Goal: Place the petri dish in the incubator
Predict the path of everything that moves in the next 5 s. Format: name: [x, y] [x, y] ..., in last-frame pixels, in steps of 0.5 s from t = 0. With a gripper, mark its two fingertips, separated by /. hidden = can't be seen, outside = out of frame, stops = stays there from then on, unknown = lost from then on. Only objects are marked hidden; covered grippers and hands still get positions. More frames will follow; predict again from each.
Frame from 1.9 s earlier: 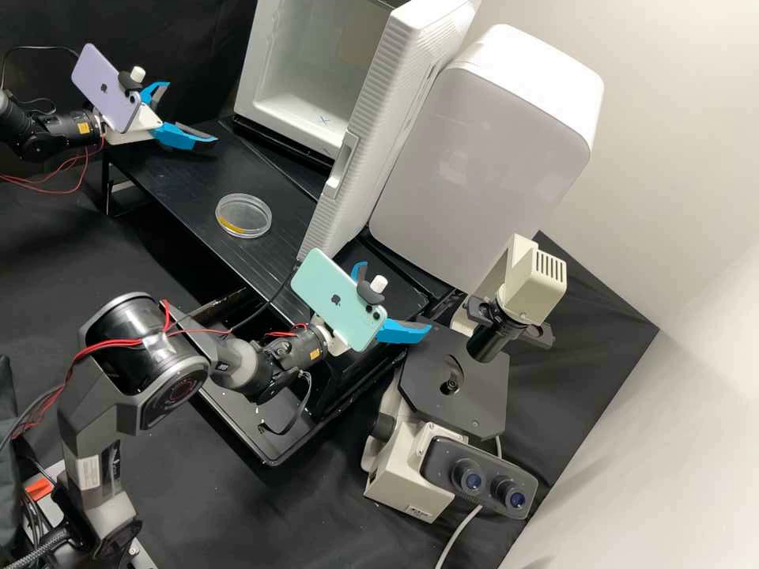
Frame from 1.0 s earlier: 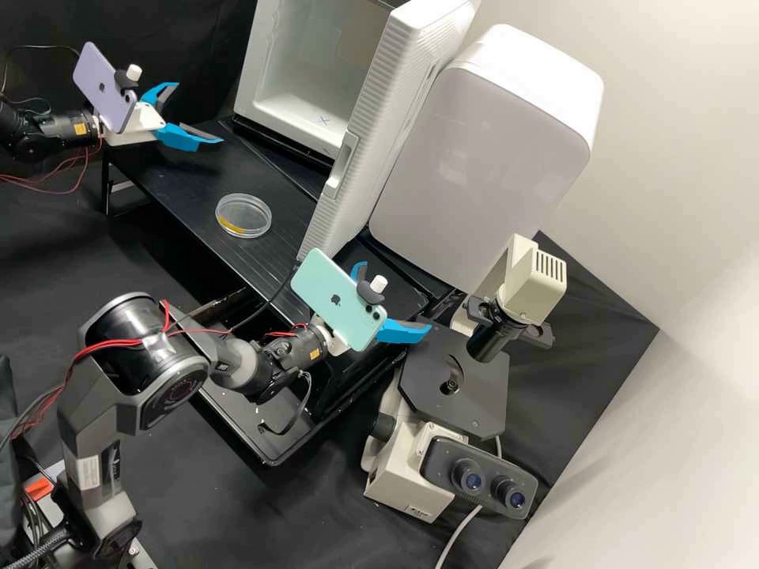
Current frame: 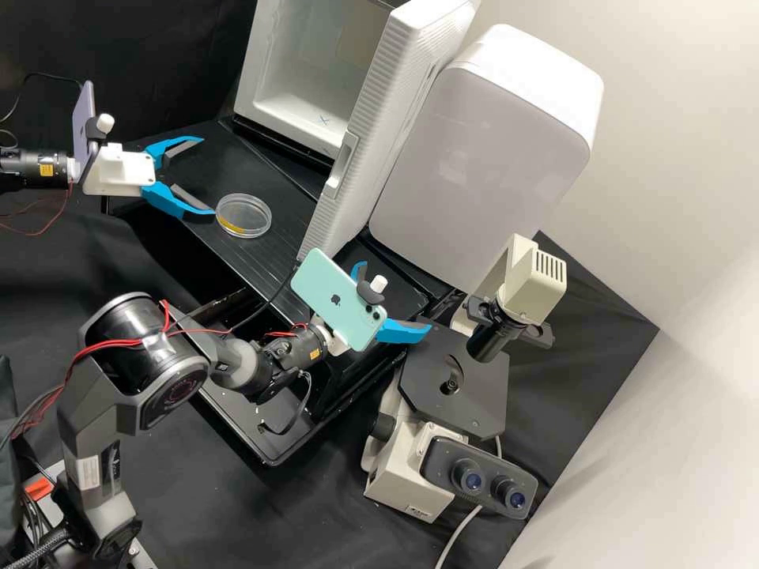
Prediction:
robot's left gripper: [204, 212]/[191, 143] [208, 222]/[191, 155] [212, 235]/[197, 170] [217, 234]/[201, 172] [232, 235]/[215, 174] [238, 241]/[222, 181] [246, 245]/[232, 186] [252, 228]/[245, 203] stops

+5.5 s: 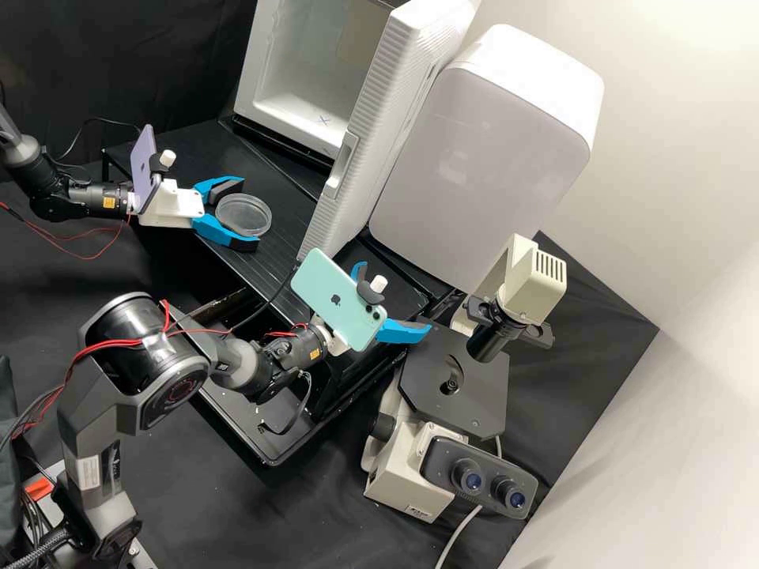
clear petri dish: [243, 216] [244, 217] [244, 218] [244, 218] [244, 217] [244, 217] [241, 172] [244, 162] [254, 146] [271, 124] [290, 111]
robot's left gripper: [252, 230]/[246, 205] [251, 230]/[245, 205] [251, 231]/[245, 205] [251, 232]/[246, 206] [251, 232]/[246, 206] [250, 229]/[245, 203] [249, 182]/[240, 156] [249, 180]/[240, 154] [263, 154]/[252, 129] [282, 135]/[267, 113] [301, 123]/[283, 102]

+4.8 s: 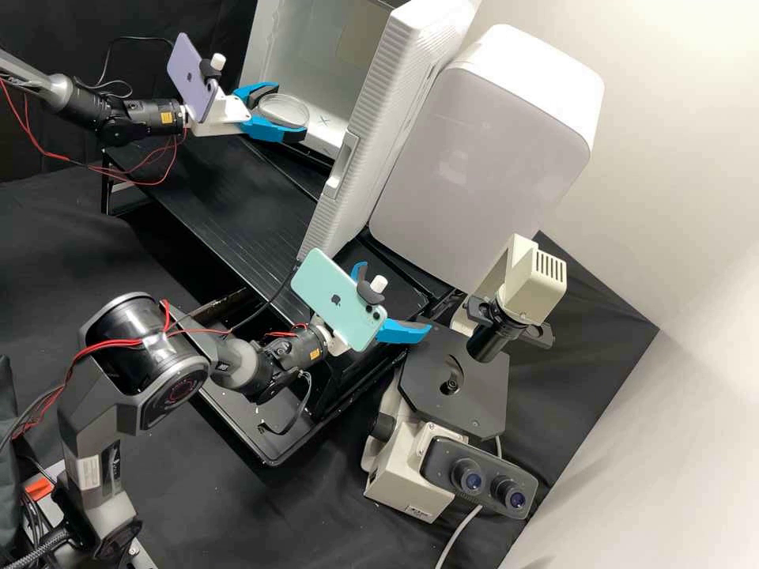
clear petri dish: [283, 113] [299, 110] [310, 113] [318, 119] [322, 119] stops
robot's left gripper: [294, 125]/[277, 103] [312, 123]/[293, 100] [321, 116]/[300, 96] [332, 132]/[310, 111] [333, 132]/[309, 112] [334, 135]/[311, 115] [335, 134]/[311, 115] [347, 147]/[294, 105] stops

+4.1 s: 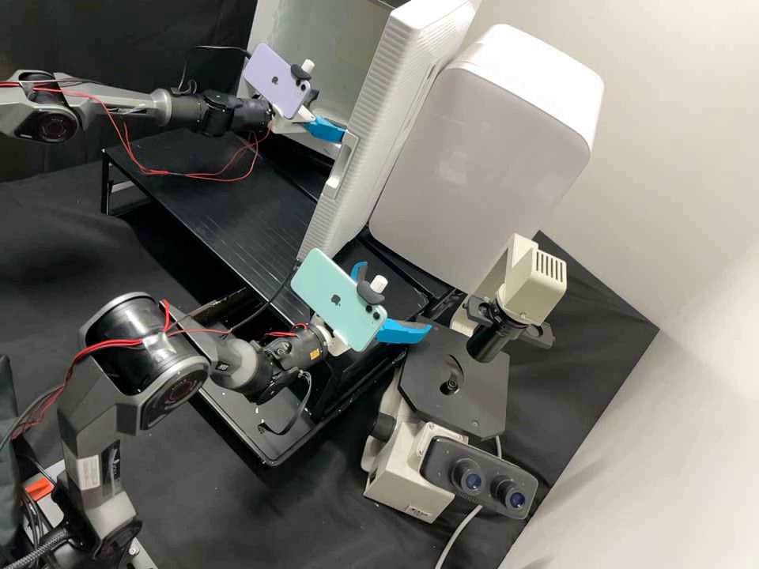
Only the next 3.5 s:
robot's left gripper: [348, 144]/[296, 102] [348, 144]/[296, 102] [347, 143]/[296, 101] [347, 144]/[296, 102] [347, 144]/[296, 102] [347, 144]/[296, 101] [347, 144]/[296, 101] [340, 131]/[288, 81]

